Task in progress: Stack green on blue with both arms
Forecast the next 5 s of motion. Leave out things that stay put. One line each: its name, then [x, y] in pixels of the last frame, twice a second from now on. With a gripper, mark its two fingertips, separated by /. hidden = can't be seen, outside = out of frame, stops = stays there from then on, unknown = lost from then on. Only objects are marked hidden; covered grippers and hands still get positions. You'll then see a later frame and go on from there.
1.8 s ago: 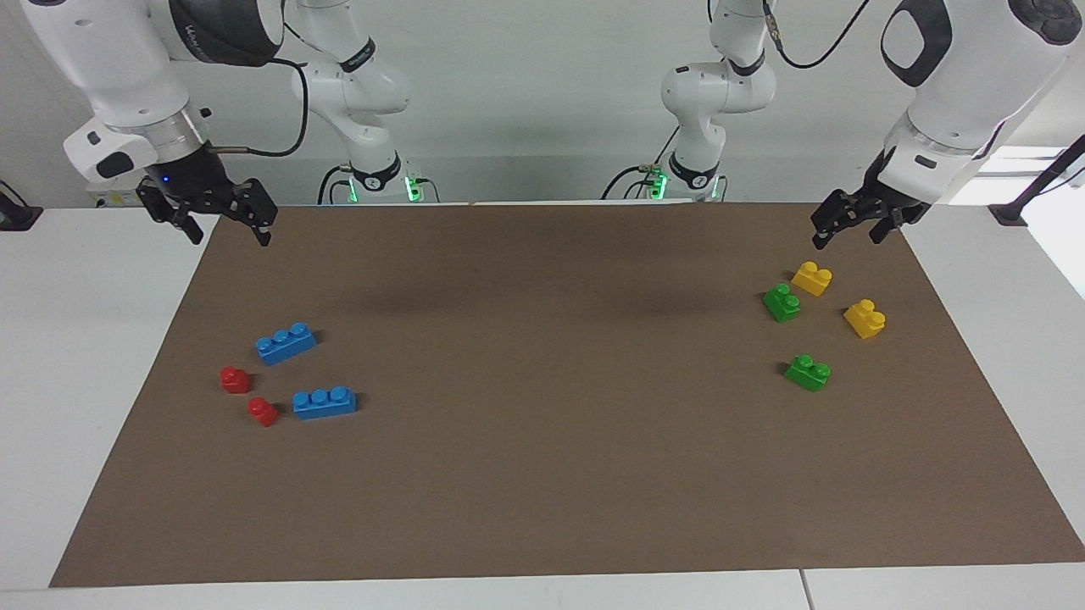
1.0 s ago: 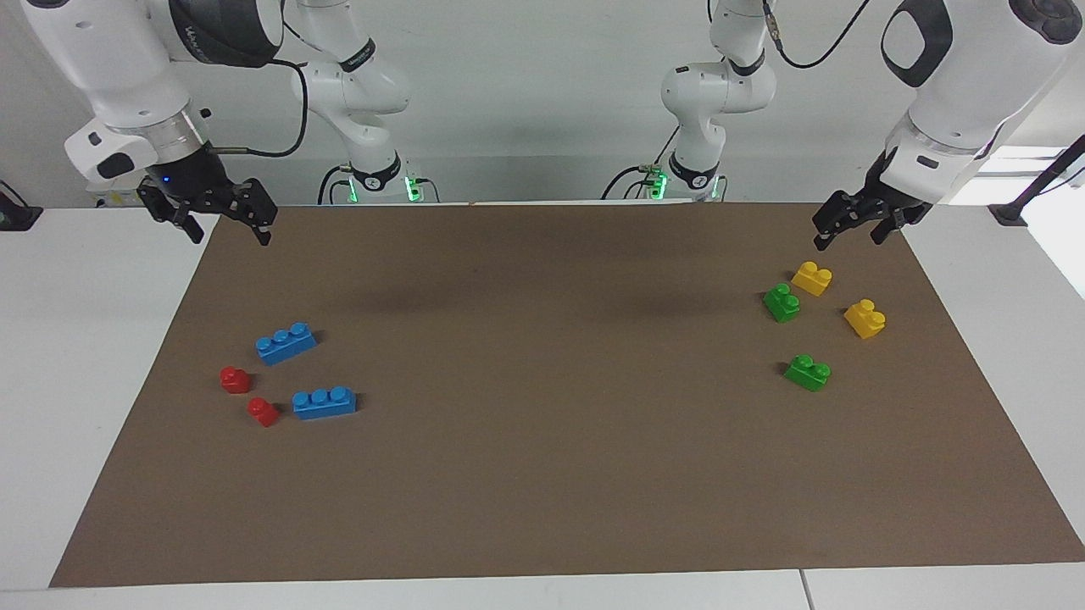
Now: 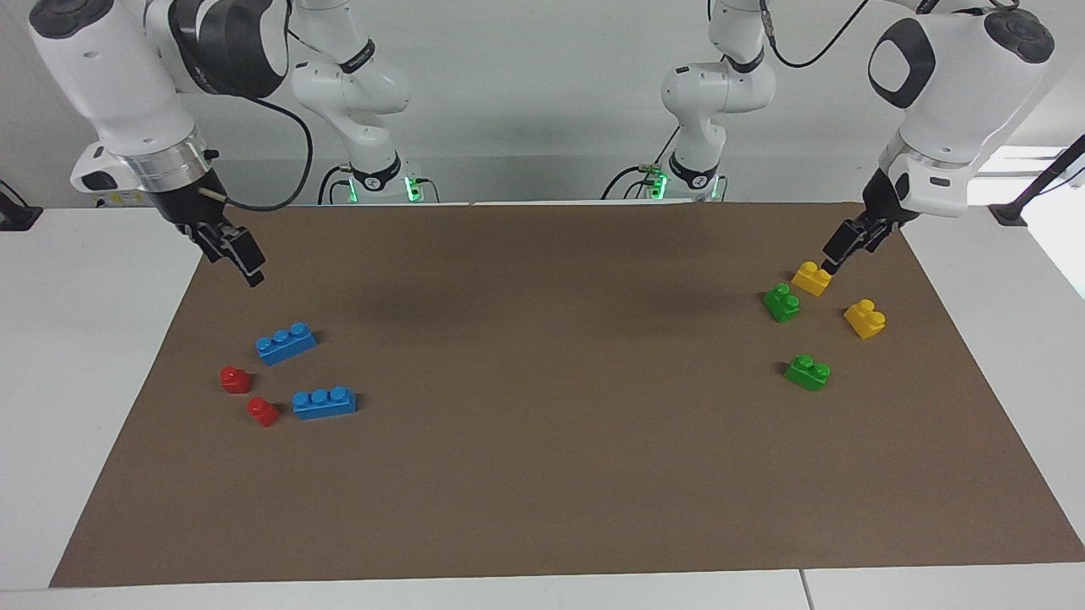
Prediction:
long blue brick: [324, 403] [324, 403] [324, 403] [324, 403] [324, 403] [324, 403] [323, 404] [323, 404] [324, 405] [383, 402] [487, 361]
robot's left gripper: [835, 273]/[868, 250] [836, 296]/[860, 268] [831, 330]/[847, 297] [837, 353]/[845, 318] [829, 379]/[833, 343] [819, 393]/[823, 357] [814, 398]/[820, 362] [820, 401]/[827, 365] [824, 400]/[830, 365] [818, 399]/[825, 364] [815, 391]/[820, 372]
robot's right gripper: [241, 270]/[265, 297] [269, 317]/[275, 355] [266, 359]/[265, 399] [281, 372]/[272, 414] [298, 380]/[291, 422] [312, 383]/[308, 423] [309, 387]/[305, 426] [308, 407]/[306, 422] [306, 408]/[305, 423] [364, 402]/[363, 418] [466, 364]/[469, 380]

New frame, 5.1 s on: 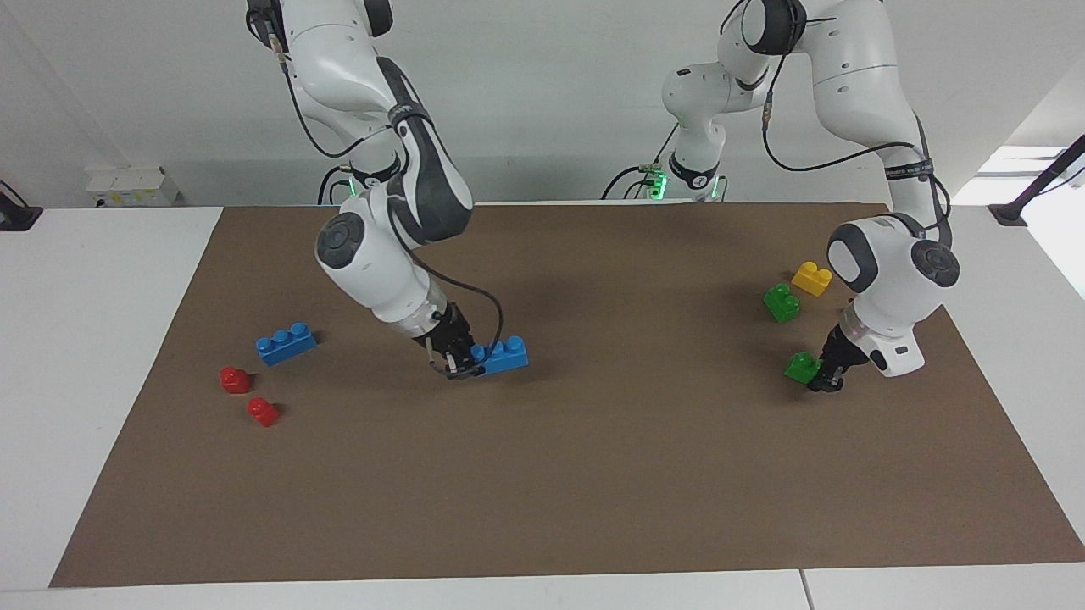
long blue brick: [500, 356] [524, 350] stops
green brick: [805, 369] [798, 364] [758, 351] [668, 327] [593, 307] [561, 307] [547, 322] [540, 331] stops
robot's left gripper: [816, 389]/[819, 374] [811, 388]/[814, 375] [764, 366]/[764, 351] [672, 343]/[670, 328] [604, 321]/[601, 306] [576, 320]/[572, 306] [560, 339]/[556, 326] [558, 347]/[554, 334] stops
robot's right gripper: [476, 358]/[478, 374] [511, 343]/[511, 359] stops

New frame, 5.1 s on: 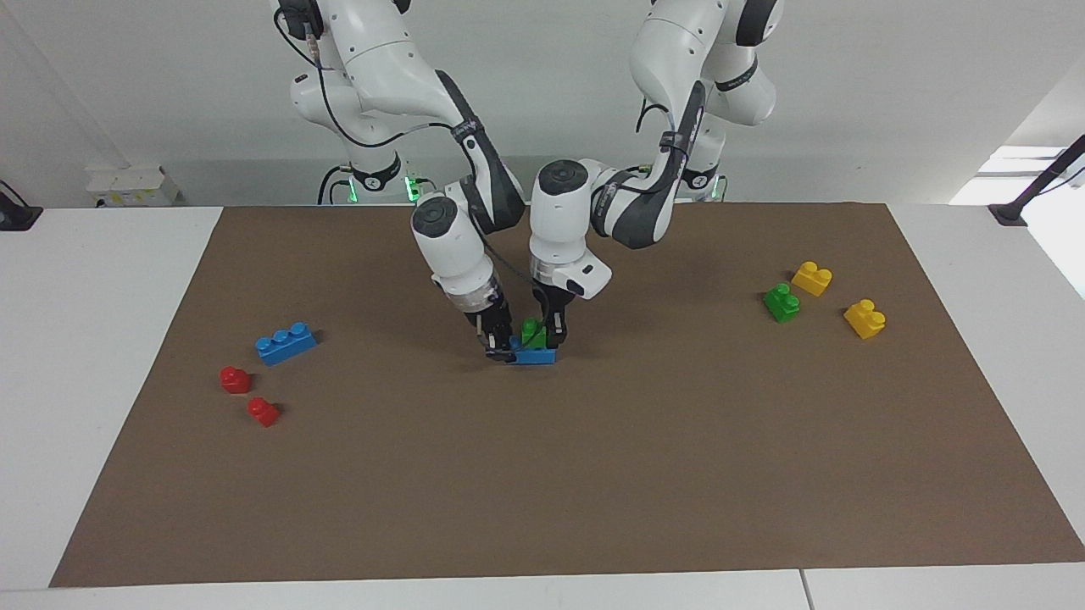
robot's left gripper: [552, 349]/[549, 336] [552, 353]/[550, 340] [558, 362]/[552, 329] [559, 362]/[556, 327] [580, 357]/[591, 323] [591, 359]/[616, 329] [633, 355]/[669, 331] [703, 321]/[746, 305] [787, 286]/[836, 278] [818, 263]/[870, 256] [815, 260]/[868, 254]
robot's right gripper: [513, 348]/[513, 362] [513, 348]/[513, 362] [510, 349]/[510, 365] [501, 346]/[499, 376] [455, 353]/[449, 388] [389, 343]/[395, 380] [328, 329]/[359, 350] [292, 274]/[340, 280] [247, 227]/[308, 224] [241, 222]/[302, 219] [239, 222]/[301, 219]

